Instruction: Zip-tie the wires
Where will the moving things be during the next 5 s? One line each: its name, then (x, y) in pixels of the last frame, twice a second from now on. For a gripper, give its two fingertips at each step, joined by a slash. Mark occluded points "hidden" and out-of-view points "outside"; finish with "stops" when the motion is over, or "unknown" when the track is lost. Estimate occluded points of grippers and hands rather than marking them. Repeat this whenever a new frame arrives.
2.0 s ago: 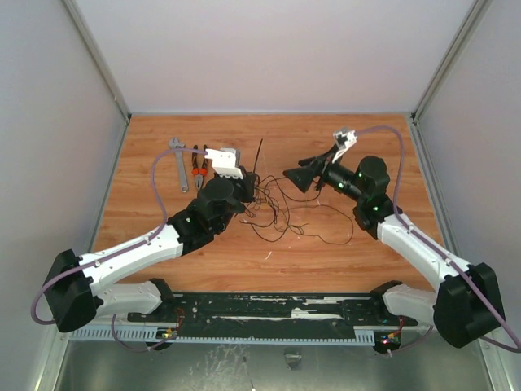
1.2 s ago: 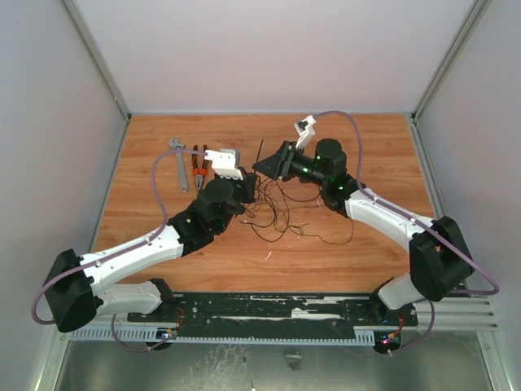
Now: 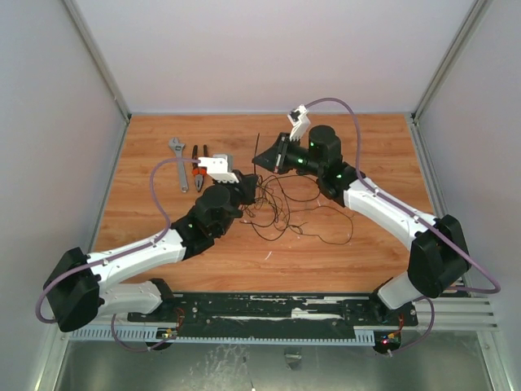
black zip tie: (256, 158) (256, 158) (257, 157) (257, 157) (258, 139) (255, 133) (252, 128) (248, 122) (246, 120) stops
bundle of thin wires: (285, 209) (285, 209) (285, 209) (286, 209) (280, 202) (275, 200) (271, 198) (266, 196) stops
left gripper: (253, 177)/(257, 181) (254, 180)/(258, 184) (254, 184)/(258, 188) (255, 187)/(259, 191) (249, 171)/(253, 175) (245, 166)/(250, 170) (242, 161)/(246, 164) (238, 156)/(243, 159) (236, 153)/(241, 156) stops
right gripper: (252, 161)/(254, 159) (253, 158)/(255, 156) (253, 156)/(255, 153) (254, 153)/(256, 151) (278, 135)/(290, 127) (276, 147)/(288, 134) (273, 160)/(286, 142) (271, 173)/(283, 151) (269, 179)/(281, 155) stops

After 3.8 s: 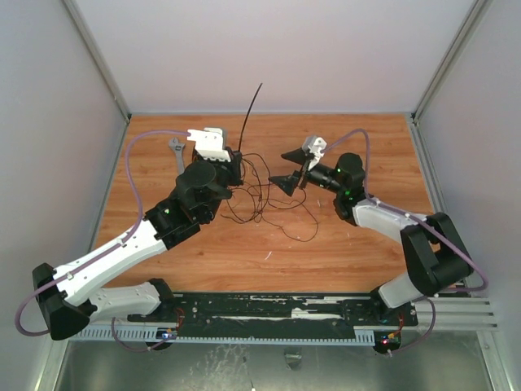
right gripper: (269, 179)/(282, 155) (269, 180)/(281, 156) (268, 180)/(279, 157) (267, 180)/(278, 158) (266, 181)/(277, 158) (265, 181)/(276, 159) (264, 181)/(275, 160) (263, 182)/(274, 161) (263, 182)/(273, 162) stops

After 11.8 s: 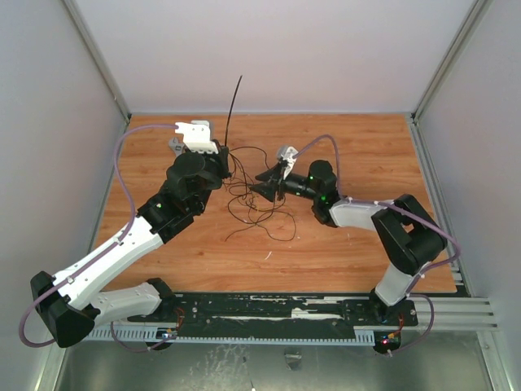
right gripper: (249, 188)/(256, 177) (248, 185)/(254, 174) (247, 183)/(253, 172) (245, 180)/(251, 170) (244, 177)/(250, 168) (243, 174)/(248, 165) (242, 172)/(246, 163) (240, 169)/(245, 161) (239, 166)/(243, 159) (238, 163)/(242, 156) (236, 161)/(240, 154)

